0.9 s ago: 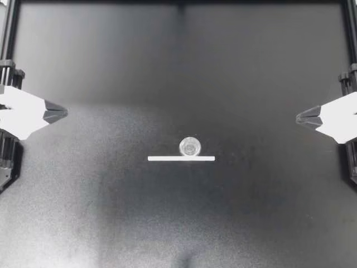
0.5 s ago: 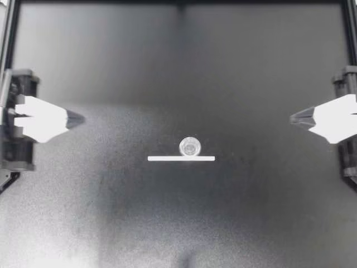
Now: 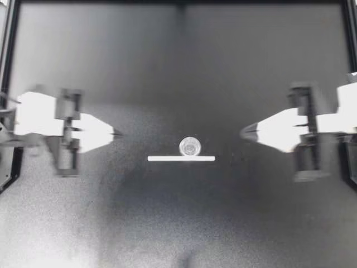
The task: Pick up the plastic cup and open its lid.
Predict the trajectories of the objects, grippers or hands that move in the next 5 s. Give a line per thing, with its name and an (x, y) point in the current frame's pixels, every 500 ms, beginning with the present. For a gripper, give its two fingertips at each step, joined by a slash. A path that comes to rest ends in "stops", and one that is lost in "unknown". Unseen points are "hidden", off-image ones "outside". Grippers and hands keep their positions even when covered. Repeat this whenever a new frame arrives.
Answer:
clear plastic cup with lid: (190, 147) (190, 147) (190, 147) (190, 147) (190, 147) (191, 146) (191, 150) (191, 151) (188, 151) (184, 142) (181, 131)
left gripper: (123, 133)/(123, 136) (151, 130)/(154, 155) (167, 135)/(169, 160) (179, 134)/(181, 158) (186, 135)/(187, 156) (189, 136)/(191, 158) (191, 141)/(193, 161) (195, 143)/(197, 162) (193, 142)/(195, 160) (188, 135)/(190, 152) (184, 124)/(188, 142)
right gripper: (240, 132)/(240, 135) (205, 142)/(205, 145) (191, 144)/(191, 147) (193, 143)/(193, 145) (194, 144)/(194, 146) (197, 145)/(197, 148) (198, 146)/(198, 148) (197, 145)/(197, 148) (199, 141)/(199, 143) (207, 135)/(207, 138) (210, 132)/(210, 135)

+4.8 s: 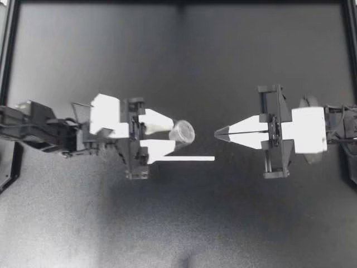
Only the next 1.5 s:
clear plastic cup with lid: (182, 132) (181, 129) (180, 126) (179, 124)
left gripper: (185, 126)/(188, 143) (184, 123)/(187, 140) (183, 120)/(186, 138) (182, 117)/(186, 136)
right gripper: (214, 133)/(214, 136) (205, 130)/(205, 135) (195, 127)/(197, 134) (188, 125)/(190, 133)

